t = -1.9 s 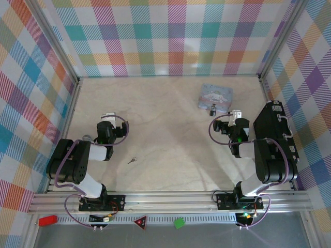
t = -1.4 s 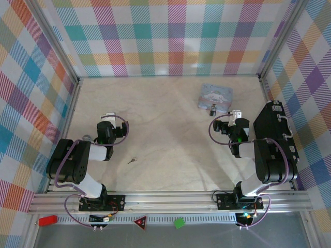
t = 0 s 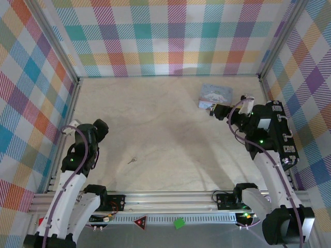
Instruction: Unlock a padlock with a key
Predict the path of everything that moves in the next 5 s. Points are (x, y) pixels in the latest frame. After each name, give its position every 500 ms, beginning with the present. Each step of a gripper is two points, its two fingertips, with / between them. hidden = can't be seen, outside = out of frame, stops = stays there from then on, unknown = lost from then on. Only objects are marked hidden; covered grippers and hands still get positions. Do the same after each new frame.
small silver key: (132, 160) (132, 160) (132, 160) (132, 160) (132, 160) (139, 158) (154, 141) (166, 125) (171, 121) (170, 123) (169, 126)
robot's left gripper: (83, 136)/(98, 123) (94, 143)/(110, 135) (87, 149)/(104, 140) (86, 150)/(103, 141) (86, 151)/(103, 141) (92, 148)/(109, 139) (115, 136)/(128, 130) (143, 129)/(157, 133) (162, 122)/(170, 130) (172, 126)/(175, 133) (170, 123)/(174, 130)
robot's right gripper: (217, 104)/(233, 105) (163, 133)/(177, 128) (131, 154)/(144, 149) (131, 157)/(138, 155) (134, 160)/(137, 158) (140, 158)/(140, 158) (155, 138)/(155, 138) (168, 119)/(168, 119) (175, 117)/(175, 117) (172, 122)/(172, 122) (172, 121)/(172, 121)

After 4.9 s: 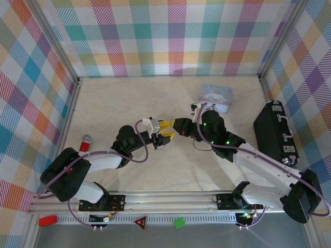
robot's left gripper: (171, 124)/(175, 131) (170, 124)/(173, 128) (170, 124)/(172, 127) (171, 125)/(171, 125) (170, 124)/(170, 124) (171, 134)/(171, 134) (172, 141)/(172, 142) (171, 142)/(171, 142) (172, 143)/(172, 143) (172, 143)/(172, 143) (172, 140)/(171, 143)
robot's right gripper: (172, 121)/(172, 121) (171, 121)/(171, 121) (171, 121)/(171, 121) (171, 121)/(172, 122) (195, 120)/(203, 119) (186, 139)/(192, 134) (178, 145)/(181, 140) (178, 143)/(179, 139) (178, 140)/(181, 136) (178, 142)/(179, 140) (179, 141)/(179, 141)

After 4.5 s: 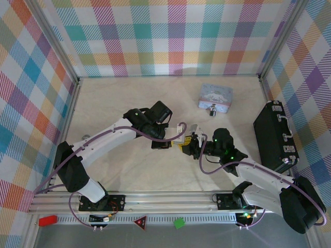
small silver key: hidden hidden (179, 130) (176, 124) (173, 122) (172, 121) (172, 121) (171, 121) (171, 121) (172, 121) (184, 122)
robot's left gripper: (172, 143)/(172, 143) (172, 140)/(171, 143) (159, 112)/(164, 118) (163, 111)/(166, 114) (167, 113)/(170, 115) (167, 113)/(170, 115) (168, 115)/(170, 116) (170, 116)/(170, 117) stops
robot's right gripper: (178, 142)/(179, 140) (179, 141)/(179, 141) (182, 129)/(182, 129) (180, 123)/(180, 123) (174, 120)/(174, 120) (175, 120)/(175, 120) (175, 120)/(175, 120) (174, 121)/(174, 120) (174, 121)/(176, 119) (173, 122)/(174, 120) (174, 121)/(174, 121)

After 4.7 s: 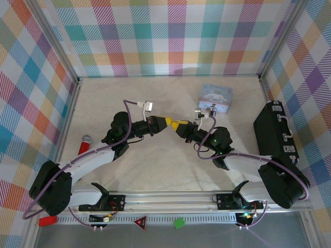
small silver key: (172, 121) (192, 122) (213, 122) (231, 134) (229, 139) (225, 140) (225, 140) (219, 140) (207, 137) (196, 136) (192, 135)
light blue tin box: (215, 98) (215, 98) (215, 98) (215, 98) (215, 98) (215, 98) (215, 99) (208, 102) (185, 109) (162, 118) (160, 125)
robot's left gripper: (172, 118)/(172, 118) (171, 116)/(173, 117) (167, 110)/(173, 111) (199, 114)/(207, 115) (206, 114)/(215, 115) (211, 109)/(220, 110) (211, 110)/(216, 110) (208, 113)/(210, 114) (179, 120)/(180, 120) (159, 133)/(161, 133) (164, 140)/(168, 140)
robot's right gripper: (173, 122)/(173, 121) (176, 121)/(176, 121) (214, 122)/(215, 122) (235, 134)/(235, 134) (231, 140)/(231, 140) (227, 140)/(227, 140) (228, 140)/(228, 140) (223, 140)/(224, 140) (209, 135)/(209, 135) (196, 135)/(196, 135) (193, 134)/(193, 134)

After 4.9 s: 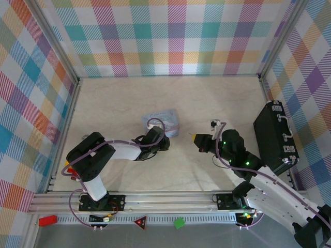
small silver key: (192, 135) (190, 137) (188, 140) (185, 142) (181, 145) (177, 144) (174, 141) (173, 139) (175, 139) (175, 136) (175, 135)
light blue tin box: (160, 125) (160, 125) (160, 125) (159, 125) (162, 124) (164, 124) (164, 123) (165, 123) (165, 123) stops
robot's left gripper: (165, 140)/(168, 140) (161, 139)/(169, 139) (160, 138)/(165, 138) (161, 139)/(163, 139) (166, 136)/(167, 136) (167, 136)/(168, 136) (167, 134)/(168, 133) (168, 133)/(169, 133) (169, 132)/(170, 131) (170, 130)/(171, 129) (169, 129)/(170, 128)
robot's right gripper: (194, 134)/(194, 134) (192, 135)/(192, 135) (190, 134)/(190, 134) (186, 141)/(186, 141) (181, 144)/(181, 144) (178, 143)/(178, 143) (175, 139)/(175, 139) (175, 138)/(175, 138) (176, 138)/(176, 138) (177, 135)/(177, 135) (177, 134)/(177, 134)

